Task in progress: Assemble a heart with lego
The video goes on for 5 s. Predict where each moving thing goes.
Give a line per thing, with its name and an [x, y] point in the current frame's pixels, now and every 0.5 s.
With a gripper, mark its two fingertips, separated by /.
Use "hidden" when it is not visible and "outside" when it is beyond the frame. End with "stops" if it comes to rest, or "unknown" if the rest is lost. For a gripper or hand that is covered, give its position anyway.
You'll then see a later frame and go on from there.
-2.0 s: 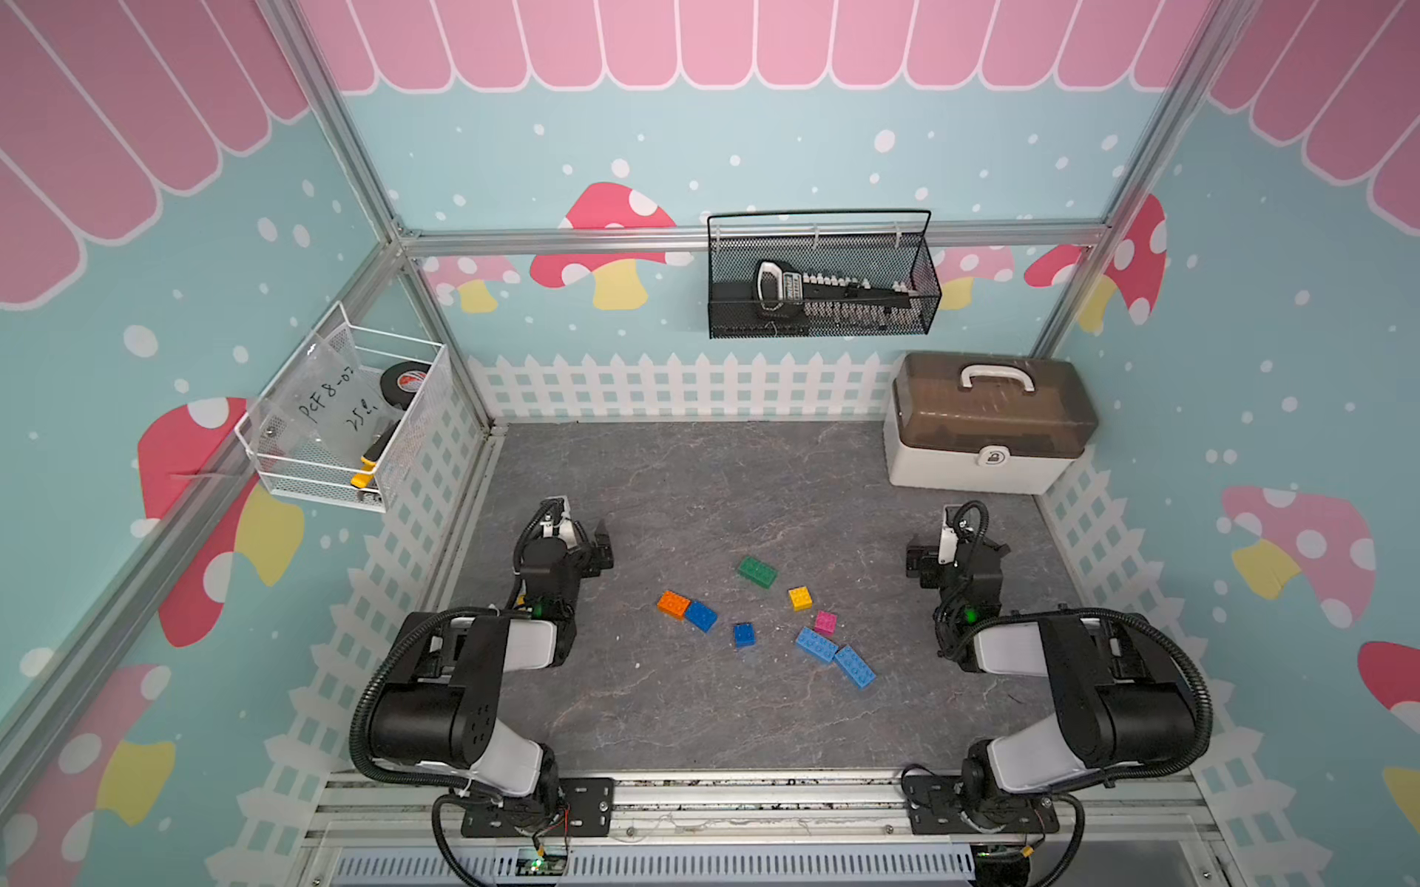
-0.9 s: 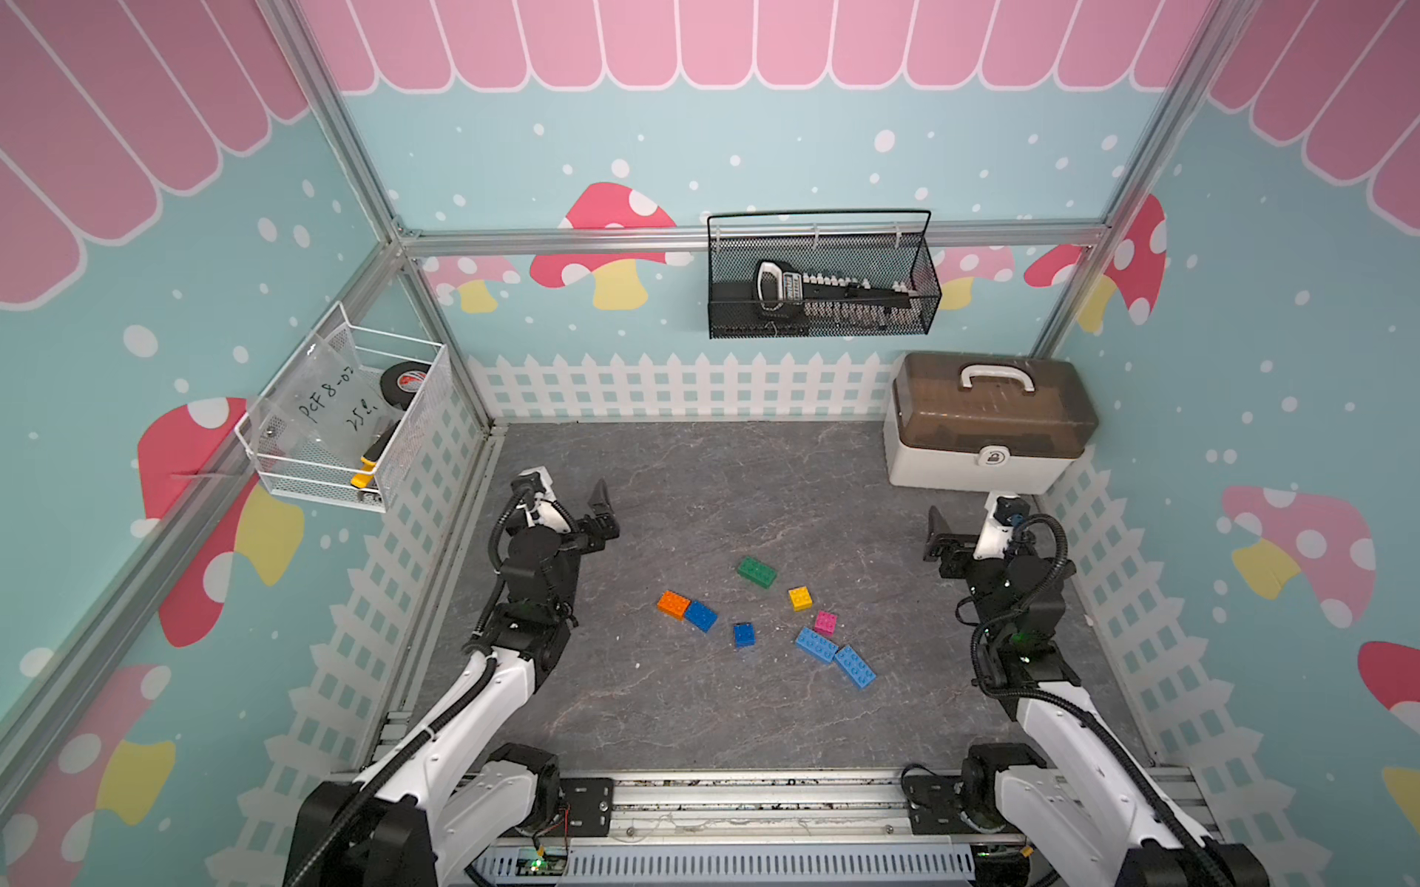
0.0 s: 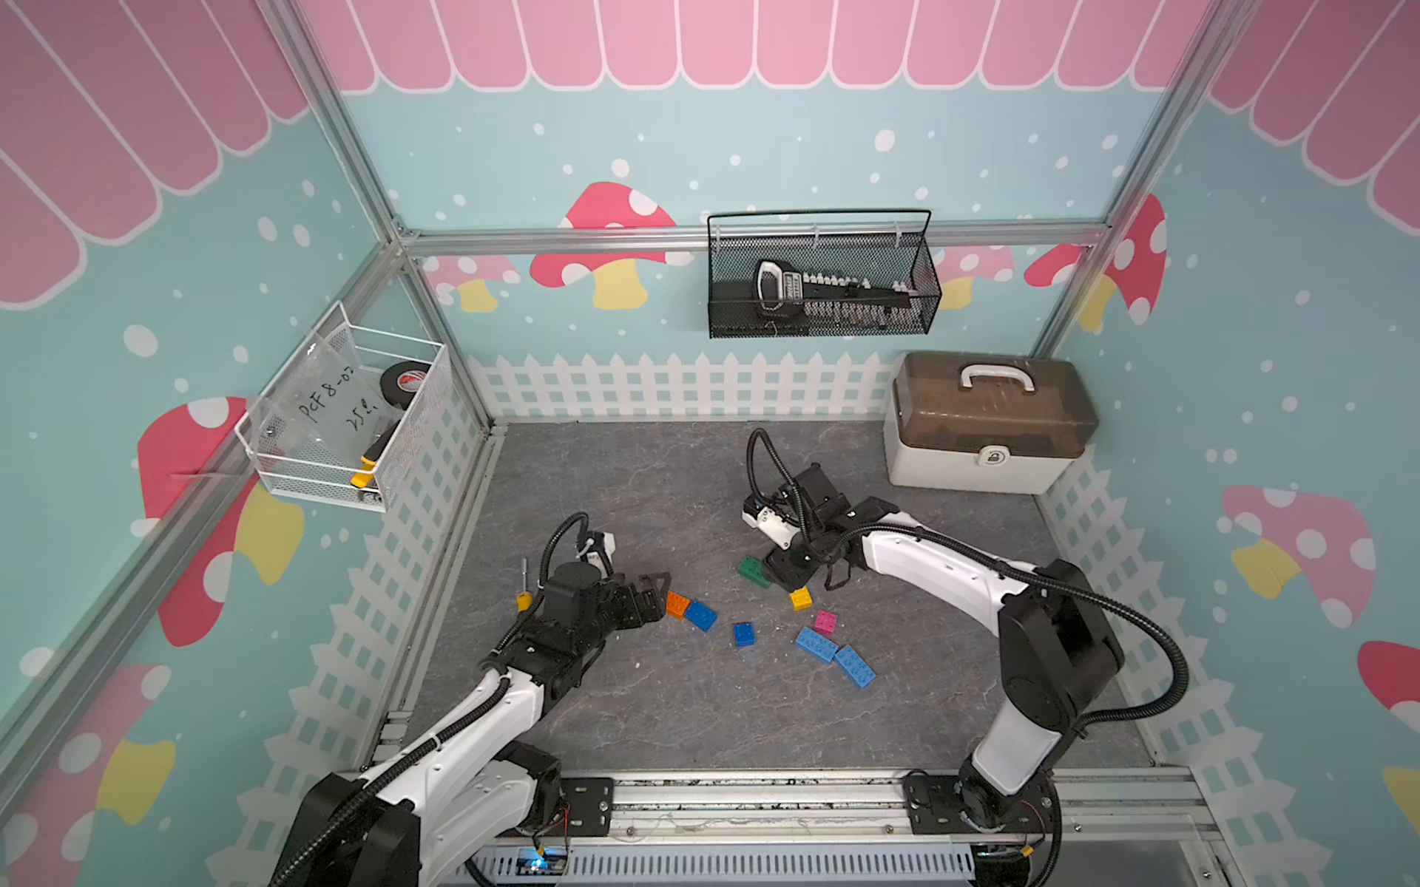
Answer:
green lego brick: [757, 572] [757, 572] [757, 572] [757, 572] [753, 584] [751, 598] [754, 616] [749, 625] stops
robot's right gripper: [766, 574]/[788, 550] [755, 573]/[772, 553] [752, 586]/[768, 566] [752, 579]/[762, 566] [754, 595]/[762, 583] [747, 607]/[754, 596] [756, 628]/[763, 616] [749, 622]/[756, 609] [739, 635]/[746, 621] stops

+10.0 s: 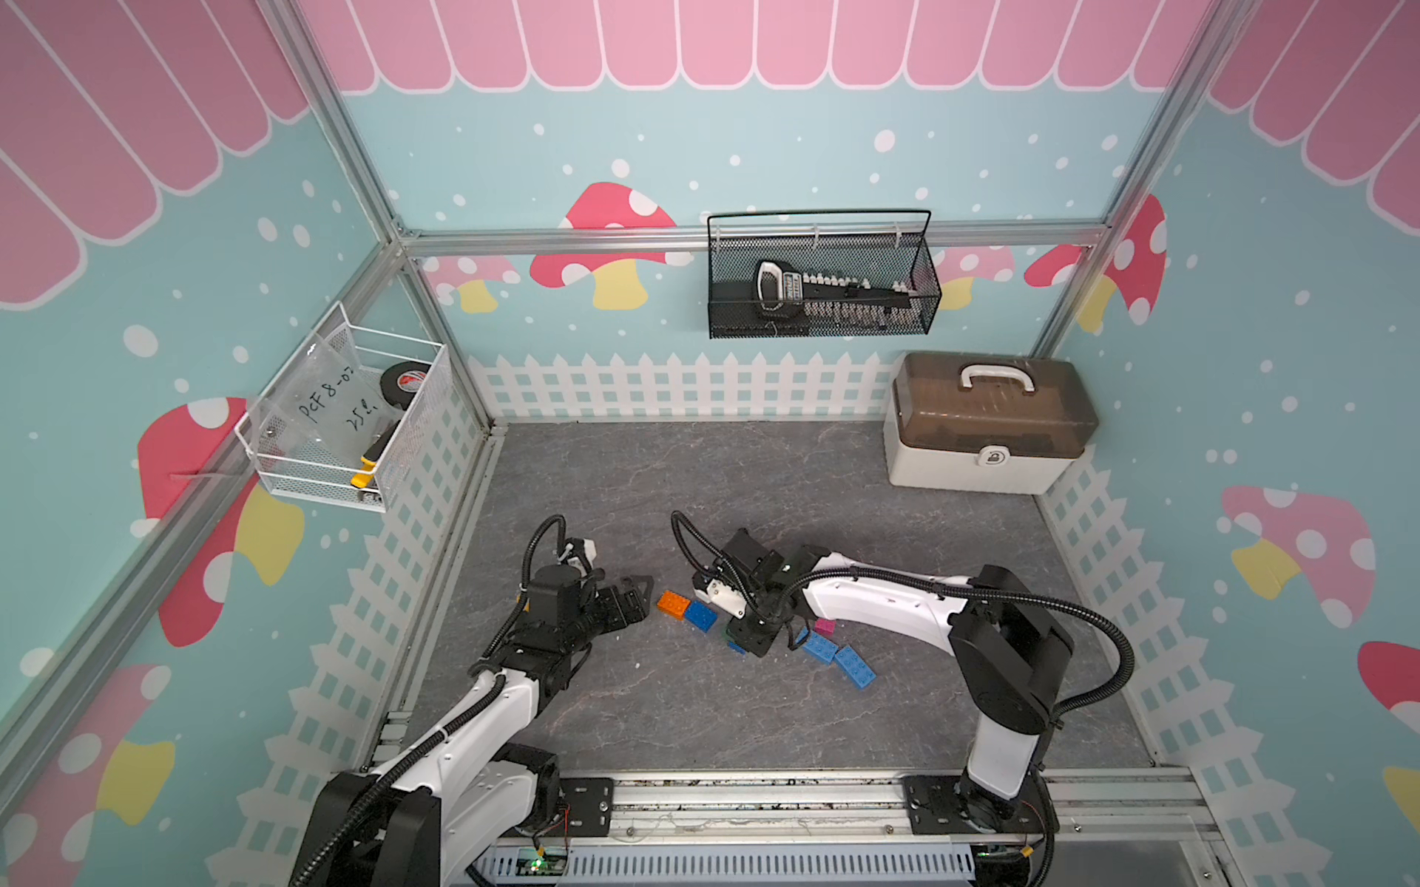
green lego brick: [741, 632] [741, 632] [739, 634] [738, 631] [736, 629] [738, 617] [745, 592] stops
small dark blue lego brick: [739, 643] [739, 643] [739, 643] [738, 639] [736, 636] [738, 624] [745, 599] hidden [750, 592] stops
robot's right gripper: [740, 640]/[748, 628] [737, 640]/[745, 628] [739, 641]/[746, 628] [738, 640]/[745, 627] [734, 636]/[741, 623] [734, 635]/[742, 622] [744, 600]/[751, 588] [760, 620]/[786, 578] [765, 599]/[797, 561] [804, 610]/[829, 588] [750, 633]/[771, 609]

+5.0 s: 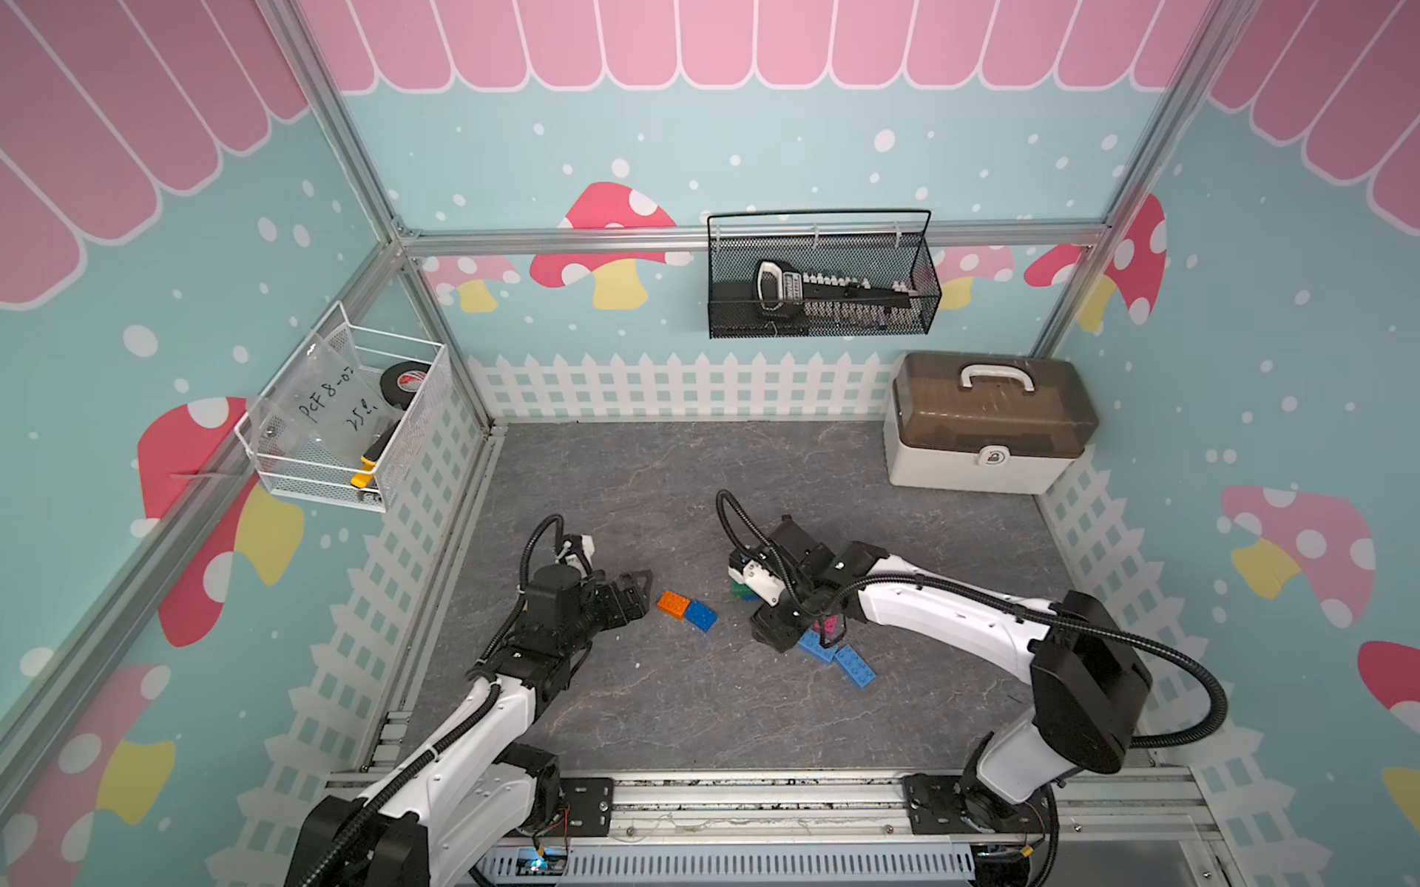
larger dark blue lego brick: [701, 614] hidden hidden hidden [723, 588] [752, 570] [773, 561] [774, 574] [760, 554] [750, 547] [757, 577]
robot's left gripper: [605, 588]/[650, 576] [585, 587]/[627, 570] [589, 587]/[630, 571] [593, 588]/[633, 572] [611, 592]/[649, 580] [689, 574]/[716, 568] [722, 574]/[744, 568] [721, 580]/[743, 575] [725, 580]/[742, 576] [704, 591]/[729, 586] [707, 593]/[727, 588]
robot's right gripper: [757, 636]/[779, 612] [690, 634]/[708, 609] [689, 625]/[706, 603] [699, 625]/[709, 609] [707, 621]/[715, 609] [775, 550]/[785, 541] [771, 568]/[780, 559] [774, 581]/[783, 572] [770, 575]/[779, 566] [749, 555]/[758, 546] [760, 585]/[768, 576]

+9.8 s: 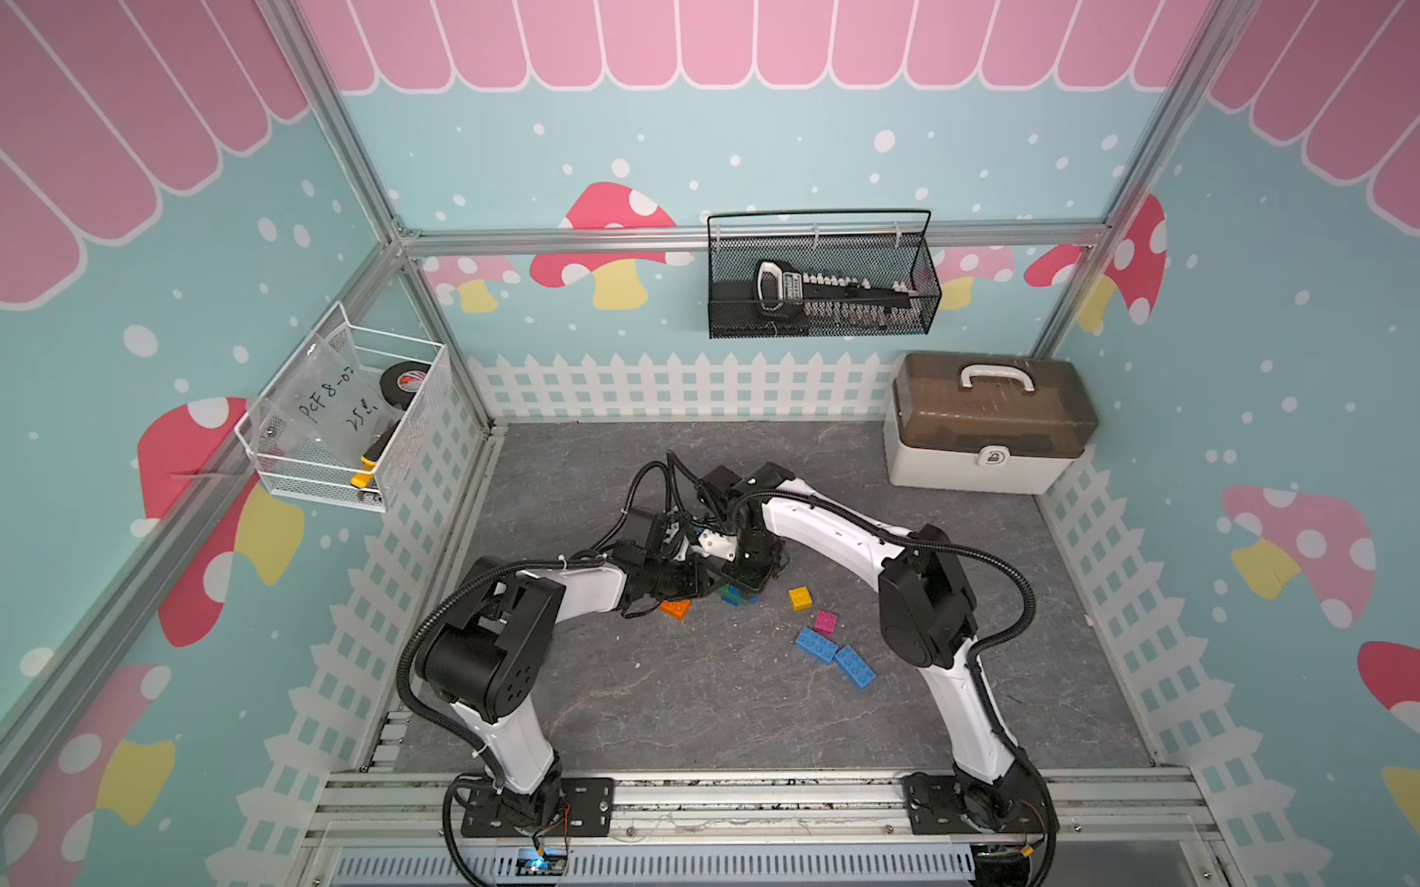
robot's right gripper: [747, 595]/[755, 583] [744, 598]/[754, 581] [741, 590]/[755, 570] [743, 596]/[752, 580] [740, 589]/[749, 574] [740, 588]/[747, 577] [740, 588]/[746, 578] [737, 591]/[747, 574] [766, 576]/[784, 555] [832, 643]/[859, 625] [837, 667]/[858, 655]

